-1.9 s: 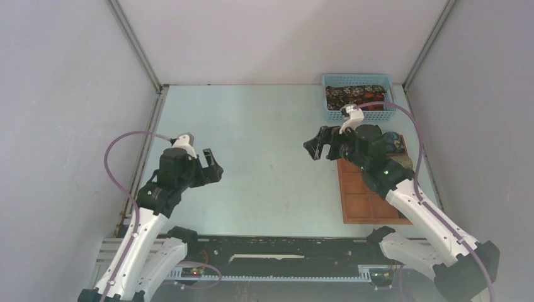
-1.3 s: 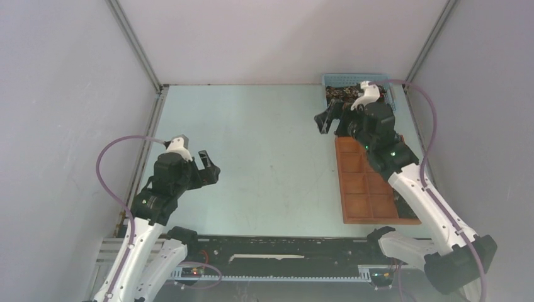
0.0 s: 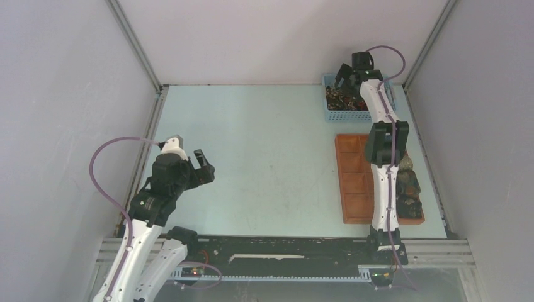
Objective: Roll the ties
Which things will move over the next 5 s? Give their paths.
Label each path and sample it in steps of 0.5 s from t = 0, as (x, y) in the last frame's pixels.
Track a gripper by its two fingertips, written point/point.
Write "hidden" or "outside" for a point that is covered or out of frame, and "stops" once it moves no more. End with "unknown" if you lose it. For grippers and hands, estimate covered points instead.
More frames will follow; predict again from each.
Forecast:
brown floral tie: (349, 95) (349, 95) (348, 95) (345, 89) (345, 72) (316, 54) (293, 95) (287, 139) (301, 177) (303, 172) (303, 171)
robot's left gripper: (190, 174)/(213, 167) (189, 174)/(212, 167) (189, 174)/(212, 167) (189, 174)/(212, 167) (188, 174)/(211, 167) (188, 174)/(211, 167) (187, 174)/(210, 167) (187, 174)/(210, 167) (189, 174)/(211, 167) (201, 179)/(222, 175) (229, 181)/(250, 183)
robot's right gripper: (334, 90)/(351, 98) (333, 90)/(347, 98) (338, 96)/(338, 96) (346, 67)/(346, 67) (345, 46)/(345, 46) (316, 30)/(316, 30) (281, 57)/(281, 57) (281, 125)/(281, 125) (294, 142)/(294, 142) (294, 147)/(297, 147) (300, 137)/(316, 138)

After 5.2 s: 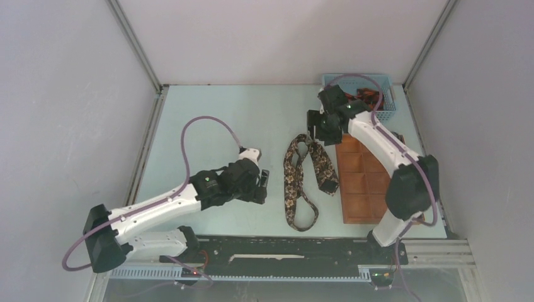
brown floral tie: (303, 171) (303, 171) (303, 171) (303, 171) (303, 171) (303, 171) (303, 171) (302, 172) (291, 168) (274, 166) (261, 168)
robot's left gripper: (245, 188)/(266, 193) (270, 199)/(290, 208) (280, 205)/(300, 216) (279, 208)/(300, 219) (284, 210)/(305, 222) (297, 220)/(317, 235) (303, 230)/(315, 240) (298, 230)/(298, 230) (254, 195)/(254, 195) (209, 180)/(209, 180) (186, 179)/(186, 179)
robot's right gripper: (307, 143)/(323, 144) (310, 157)/(325, 157) (310, 153)/(325, 153) stops

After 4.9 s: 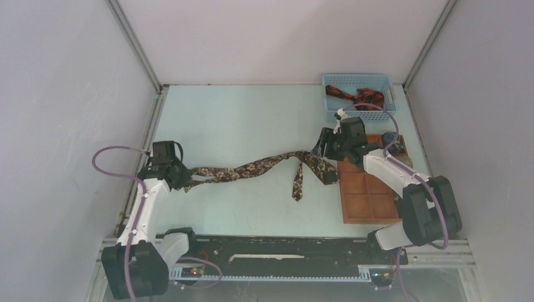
brown floral tie: (262, 168) (255, 169) (255, 169) (255, 169) (255, 169) (255, 170) (255, 173) (252, 176) (251, 176) (251, 173) (252, 171)
robot's left gripper: (189, 179)/(189, 179) (176, 186)/(184, 174) (176, 173)/(189, 159) (226, 159)/(242, 156) (248, 161)/(265, 162) (260, 167)/(260, 167) (254, 175)/(254, 175) (250, 180)/(250, 180) (249, 181)/(249, 181) (249, 174)/(249, 174) (249, 166)/(251, 166)
robot's right gripper: (312, 152)/(324, 154) (299, 160)/(311, 160) (282, 186)/(294, 185) (286, 179)/(296, 179) (297, 174)/(308, 175) (301, 166)/(313, 166) (300, 163)/(311, 160) (290, 165)/(298, 157) (296, 160)/(303, 152) (299, 166)/(307, 162) (300, 163)/(308, 160)

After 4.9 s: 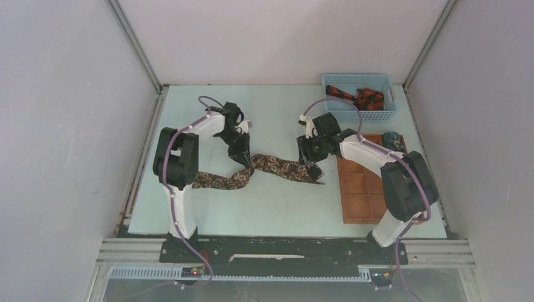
robot's left gripper: (250, 166)/(251, 166) (234, 159)/(249, 157) (211, 169)/(228, 169) (226, 176)/(241, 175) (225, 163)/(229, 163) (194, 169)/(212, 163) (168, 189)/(181, 175) (160, 193)/(170, 176) (161, 192)/(169, 175) (161, 189)/(169, 173) (157, 175)/(168, 161)
robot's right gripper: (300, 163)/(308, 160) (298, 161)/(307, 159) (297, 178)/(307, 178) (294, 179)/(304, 181) (295, 165)/(303, 169) (300, 156)/(308, 160) (301, 148)/(311, 150) (269, 151)/(278, 151) (279, 155)/(287, 157) (285, 145)/(294, 146) (236, 148)/(243, 142)

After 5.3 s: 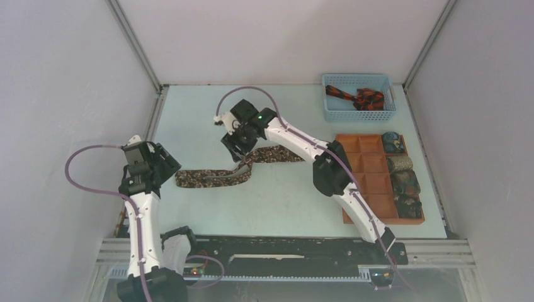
brown floral tie: (250, 164) (250, 164) (250, 164) (251, 166) (251, 172) (251, 175) (250, 175) (249, 175) (249, 174) (247, 173) (247, 169)
robot's left gripper: (163, 175)/(176, 164) (165, 177)/(178, 167) (163, 176)/(175, 166) (160, 175)/(173, 164) (159, 174)/(172, 164) (158, 178)/(171, 167) (155, 179)/(167, 167) (162, 178)/(172, 168) (180, 175)/(191, 168) (180, 173)/(192, 166) (190, 171)/(202, 164)
robot's right gripper: (235, 161)/(241, 152) (234, 177)/(239, 166) (235, 170)/(235, 170) (230, 164)/(230, 164) (223, 162)/(223, 162) (237, 189)/(237, 189) (241, 200)/(246, 191) (268, 170)/(275, 168) (273, 169)/(279, 169) (272, 155)/(277, 156) (278, 141)/(283, 141)

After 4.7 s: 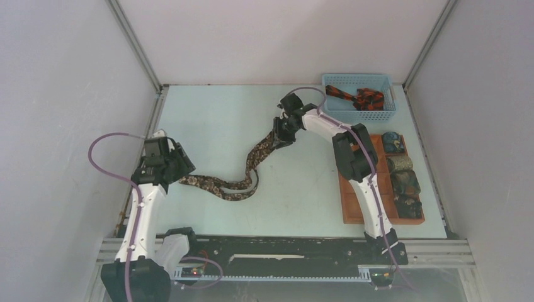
brown floral tie: (246, 172) (247, 168) (247, 168) (247, 168) (248, 168) (251, 173) (249, 176) (248, 179) stops
robot's left gripper: (182, 172)/(193, 166) (207, 163)/(223, 159) (238, 158)/(257, 157) (248, 162)/(263, 161) (258, 168)/(258, 168) (265, 180)/(265, 180) (264, 182)/(264, 182) (259, 195)/(259, 195) (256, 200)/(256, 200) (256, 200)/(256, 200) (251, 201)/(256, 199)
robot's right gripper: (272, 147)/(277, 148) (283, 138)/(288, 138) (303, 142)/(310, 142) (309, 152)/(316, 153) (309, 154)/(315, 154) (303, 154)/(308, 155) (296, 154)/(301, 155) (292, 151)/(297, 153) (280, 149)/(285, 150) (277, 150)/(286, 149) (279, 150)/(279, 150)

